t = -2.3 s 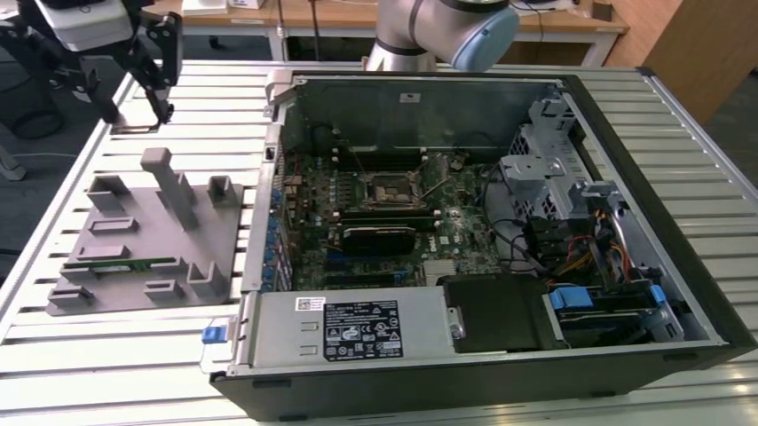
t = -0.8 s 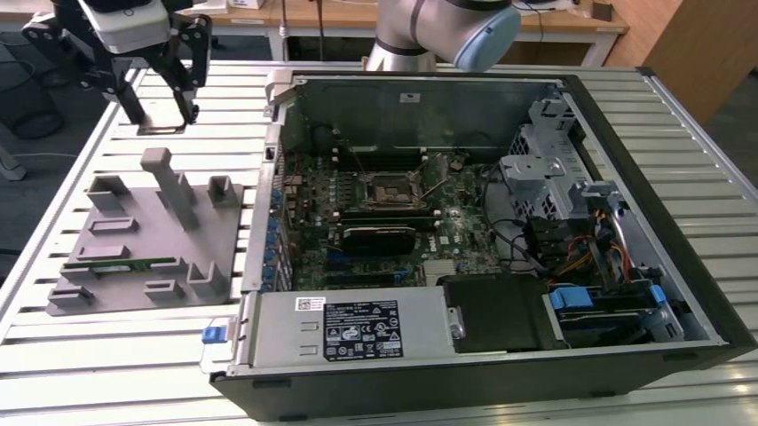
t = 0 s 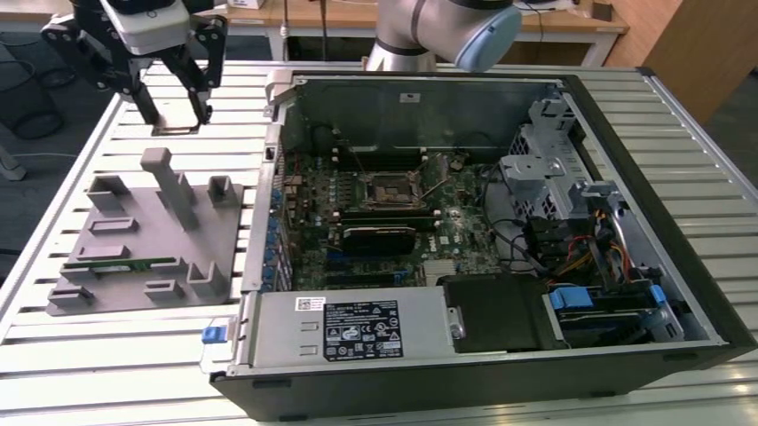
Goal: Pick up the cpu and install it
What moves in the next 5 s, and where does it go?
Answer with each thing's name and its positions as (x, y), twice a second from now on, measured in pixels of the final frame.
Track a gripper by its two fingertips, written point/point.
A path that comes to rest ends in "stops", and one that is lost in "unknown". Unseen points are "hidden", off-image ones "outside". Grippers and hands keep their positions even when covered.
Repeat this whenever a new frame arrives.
square silver CPU chip: (179, 118) (187, 119) (195, 120) (207, 120) (216, 120) (226, 121) (237, 121) (248, 121) (264, 121) (278, 121) (289, 120)
gripper: (206, 128)/(163, 130) (214, 129)/(171, 130) (222, 129)/(180, 130) (232, 129)/(190, 130) (241, 129)/(199, 130) (252, 130)/(210, 131) (263, 130)/(221, 131) (273, 130)/(232, 132) (288, 131)/(248, 132) (303, 131)/(263, 133) (318, 132)/(278, 133)

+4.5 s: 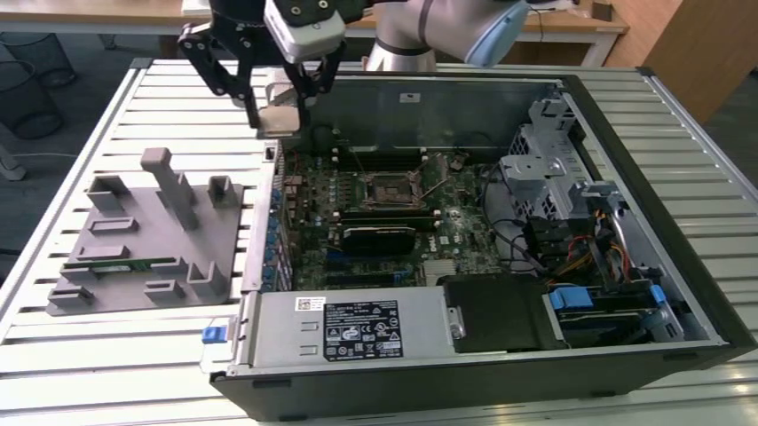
square silver CPU chip: (278, 121) (289, 120) (299, 120) (310, 120) (320, 120) (333, 120) (347, 120) (357, 120) (362, 118) (368, 117) (376, 116)
gripper: (303, 131)/(263, 133) (318, 132)/(278, 133) (330, 132)/(290, 133) (334, 130)/(295, 131) (341, 129)/(303, 130) (353, 129)/(315, 130) (367, 130)/(330, 131) (377, 128)/(340, 129) (380, 126)/(343, 127) (385, 125)/(349, 126) (393, 125)/(357, 125)

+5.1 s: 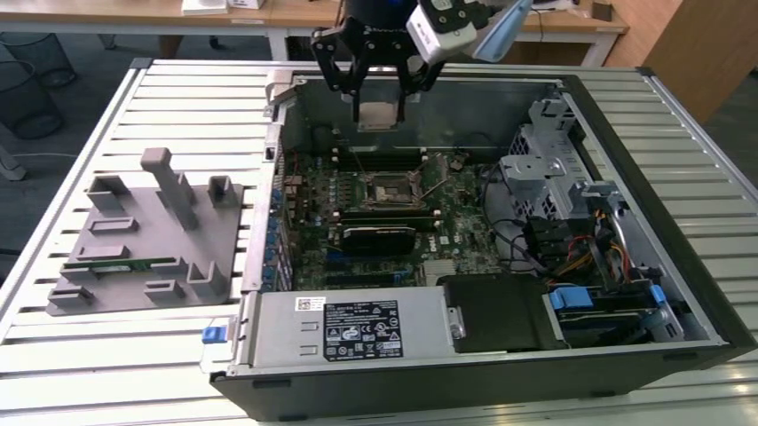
square silver CPU chip: (378, 116) (384, 115) (389, 115) (393, 115) stops
gripper: (395, 125)/(359, 125) (401, 123)/(366, 124) (405, 123)/(370, 123) (409, 123)/(374, 123) (412, 123)/(377, 123) (413, 123)/(378, 123) (414, 124)/(379, 123) (414, 126)/(379, 122) stops

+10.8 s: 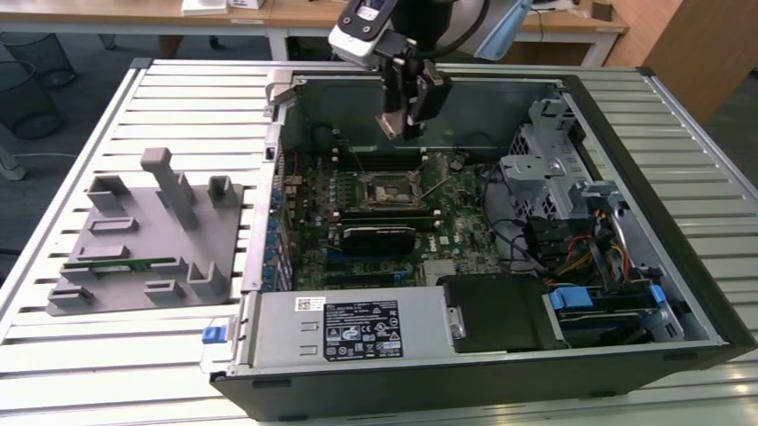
square silver CPU chip: (398, 123) (398, 124) (398, 128) (398, 132) (398, 136) (398, 138) (398, 138) (398, 141) (398, 143) stops
gripper: (408, 142)/(393, 121) (407, 143)/(394, 121) (406, 146)/(394, 123) (404, 151)/(395, 128) (403, 154)/(396, 132) (403, 156)/(396, 133) (403, 156)/(396, 133) (402, 157)/(396, 134) (401, 160)/(396, 137) (400, 164)/(395, 142) (400, 166)/(395, 144)

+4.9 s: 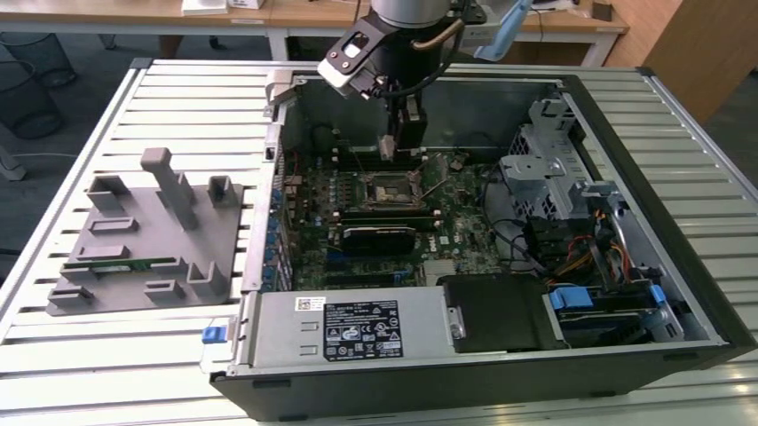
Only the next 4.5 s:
square silver CPU chip: (398, 148) (398, 150) (397, 153) (397, 156) (396, 159) (396, 163) (396, 167) stops
gripper: (400, 166)/(395, 144) (400, 167)/(395, 145) (400, 169)/(394, 147) (399, 172)/(394, 150) (399, 176)/(394, 154) (399, 180)/(394, 159) (398, 184)/(394, 162) stops

